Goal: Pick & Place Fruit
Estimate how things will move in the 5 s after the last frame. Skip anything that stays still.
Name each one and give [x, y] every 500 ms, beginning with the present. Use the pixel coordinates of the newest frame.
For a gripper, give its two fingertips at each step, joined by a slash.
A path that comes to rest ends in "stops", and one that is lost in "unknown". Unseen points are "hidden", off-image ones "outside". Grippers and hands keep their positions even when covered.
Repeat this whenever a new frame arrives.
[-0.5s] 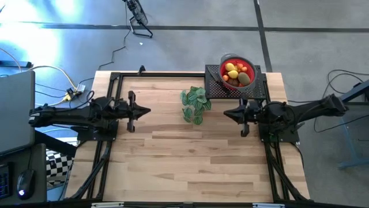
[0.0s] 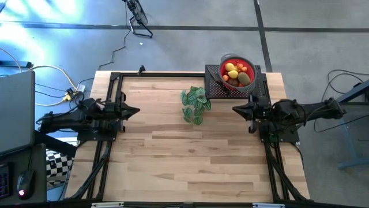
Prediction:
robot's left gripper: [141, 110]/[141, 110] [140, 109]/[140, 109] [139, 109]/[139, 109] [140, 109]/[140, 109] [140, 109]/[140, 109] [140, 110]/[140, 110] [140, 110]/[140, 110] [140, 110]/[140, 110] [141, 110]/[141, 110] [146, 115]/[146, 115] [147, 118]/[147, 118]
robot's right gripper: [232, 108]/[232, 108] [239, 106]/[239, 106] [247, 105]/[247, 105] [250, 102]/[250, 102] [240, 111]/[240, 111] [234, 124]/[234, 124] [234, 127]/[234, 127] stops

